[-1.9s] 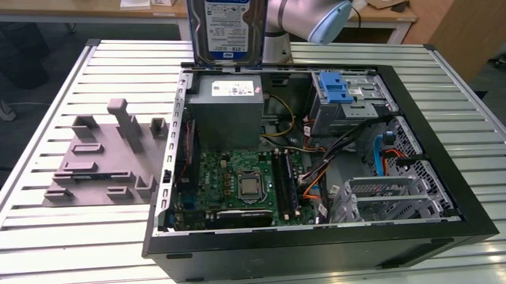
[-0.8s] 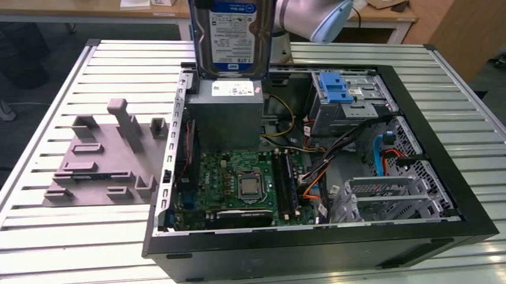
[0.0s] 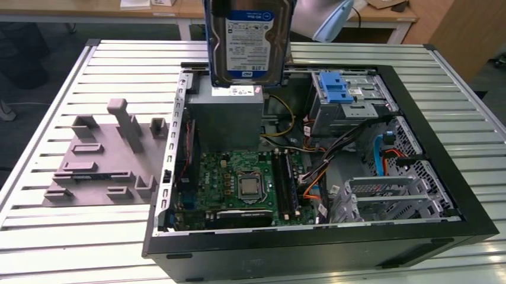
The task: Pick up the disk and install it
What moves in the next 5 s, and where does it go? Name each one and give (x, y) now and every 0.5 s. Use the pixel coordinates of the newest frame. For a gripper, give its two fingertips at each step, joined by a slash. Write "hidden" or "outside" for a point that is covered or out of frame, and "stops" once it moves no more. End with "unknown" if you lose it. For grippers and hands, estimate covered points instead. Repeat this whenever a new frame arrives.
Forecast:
hard disk in blue caddy: (249, 40) (256, 45) (265, 48) (272, 49) (275, 50) (275, 51) (276, 51) (276, 52) (277, 56) (278, 60) (280, 64)
gripper: (224, 7)/(223, 17) (228, 14)/(227, 24) (242, 18)/(243, 28) (250, 20)/(251, 30) (250, 20)/(251, 30) (250, 20)/(251, 30) (250, 21)/(251, 31) (250, 23)/(251, 34) (251, 26)/(252, 37) (251, 29)/(252, 41) (252, 35)/(253, 47)

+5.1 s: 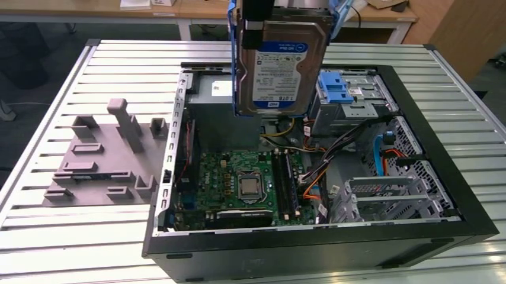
hard disk in blue caddy: (280, 65) (282, 73) (284, 82) (286, 91) (295, 97) (305, 102) (316, 108) (328, 113) (340, 117) (353, 122) (366, 126)
gripper: (252, 36)/(253, 48) (253, 45)/(255, 58) (254, 51)/(256, 65) (255, 59)/(257, 74) (257, 70)/(259, 87) (271, 74)/(274, 91) (288, 76)/(292, 93) (292, 83)/(296, 100) (298, 90)/(303, 108) (315, 94)/(320, 112) (334, 97)/(341, 115)

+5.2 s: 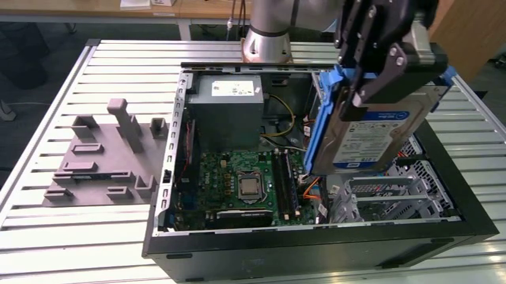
hard disk in blue caddy: (371, 128) (378, 129) (384, 131) (391, 133) (400, 136) (408, 139) (415, 141) (417, 142) (421, 143) (423, 145) (424, 146)
gripper: (342, 98)/(350, 116) (351, 99)/(359, 116) (354, 102)/(362, 120) (364, 105)/(372, 123) (373, 109)/(383, 127) (381, 112)/(391, 131) (387, 114)/(397, 132) (389, 115)/(399, 134) (394, 117)/(405, 135) (398, 119)/(408, 137) (398, 120)/(408, 138)

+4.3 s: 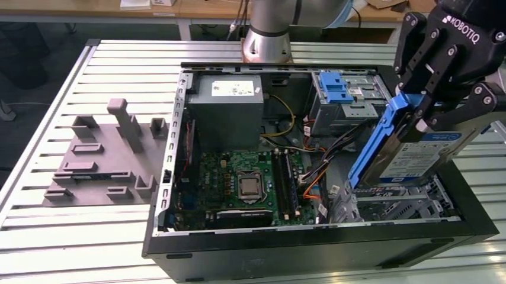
hard disk in blue caddy: (423, 144) (424, 145) (425, 146) (426, 148) (425, 149) (424, 151) (422, 152) (421, 154) (419, 156) (417, 159) (417, 161)
gripper: (397, 119)/(407, 137) (398, 119)/(408, 138) (398, 120)/(409, 138) (400, 123)/(411, 140) (400, 124)/(410, 142) (398, 126)/(408, 144) (397, 128)/(407, 145) (396, 130)/(406, 147) (395, 132)/(404, 149) (392, 135)/(402, 152) (392, 135)/(401, 153)

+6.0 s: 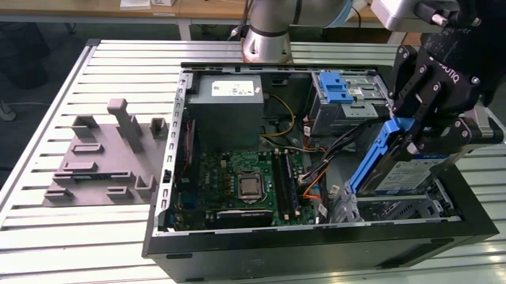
hard disk in blue caddy: (415, 163) (411, 168) (406, 174) (397, 181) (389, 189) (381, 197) (376, 202) stops
gripper: (391, 139)/(400, 156) (387, 144)/(396, 162) (386, 147)/(394, 164) (384, 145)/(395, 168) (382, 150)/(392, 171) (382, 160)/(386, 169) (381, 168)/(381, 169) (379, 171)/(379, 171) (377, 174)/(377, 174) stops

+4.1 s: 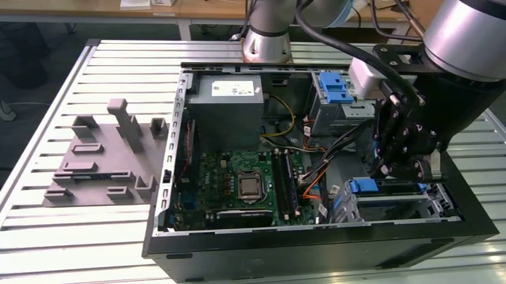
gripper: (377, 174)/(377, 174) (376, 175)/(376, 175) (376, 175)/(376, 175) (378, 175)/(379, 175) (387, 175)/(387, 175) (394, 173)/(394, 174) (397, 170)/(397, 171) (397, 167)/(397, 168) (397, 164)/(397, 164) (397, 161)/(397, 161) (399, 159)/(399, 159)

